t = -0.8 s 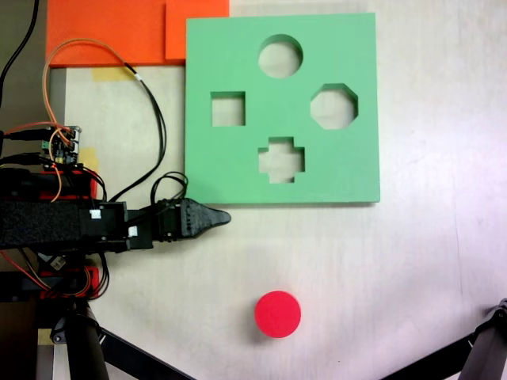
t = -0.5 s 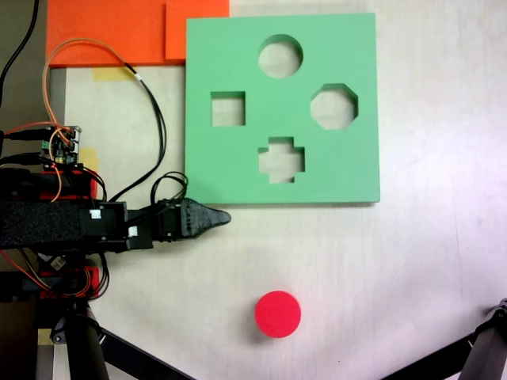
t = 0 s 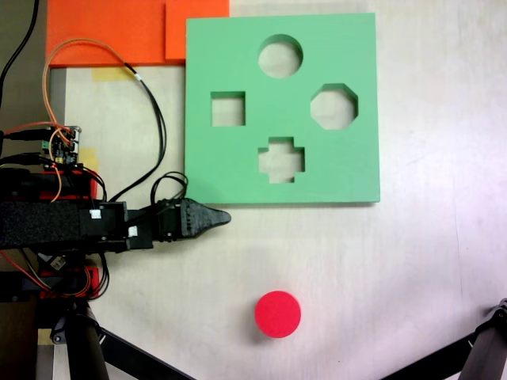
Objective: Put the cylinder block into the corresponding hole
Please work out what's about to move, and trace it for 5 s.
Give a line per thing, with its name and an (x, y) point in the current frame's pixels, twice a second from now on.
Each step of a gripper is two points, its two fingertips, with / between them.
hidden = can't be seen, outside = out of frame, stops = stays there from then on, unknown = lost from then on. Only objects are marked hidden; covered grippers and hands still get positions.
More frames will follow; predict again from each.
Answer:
red cylinder block: (278, 313) (278, 313) (278, 313) (278, 313) (278, 313) (278, 313) (295, 311) (299, 308) (289, 186) (279, 65) (281, 38)
gripper: (232, 216)/(211, 221) (236, 250)/(232, 234) (202, 322)/(222, 279) (199, 340)/(227, 275) (254, 356)/(280, 287) (277, 360)/(300, 293) (301, 347)/(316, 304) (301, 345)/(318, 299) (307, 215)/(299, 164) (310, 71)/(280, 43) (316, 41)/(283, 19)

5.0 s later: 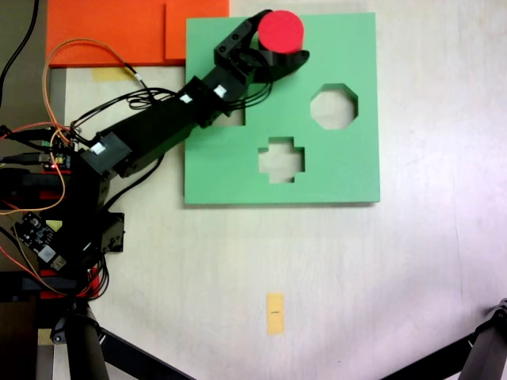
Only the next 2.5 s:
red cylinder block: (281, 38) (280, 38) (280, 45) (280, 50) stops
gripper: (316, 41)/(283, 19) (316, 41)/(283, 20) (316, 47)/(284, 27) (315, 60)/(270, 29) (305, 99)/(262, 53) (268, 192)/(265, 185)

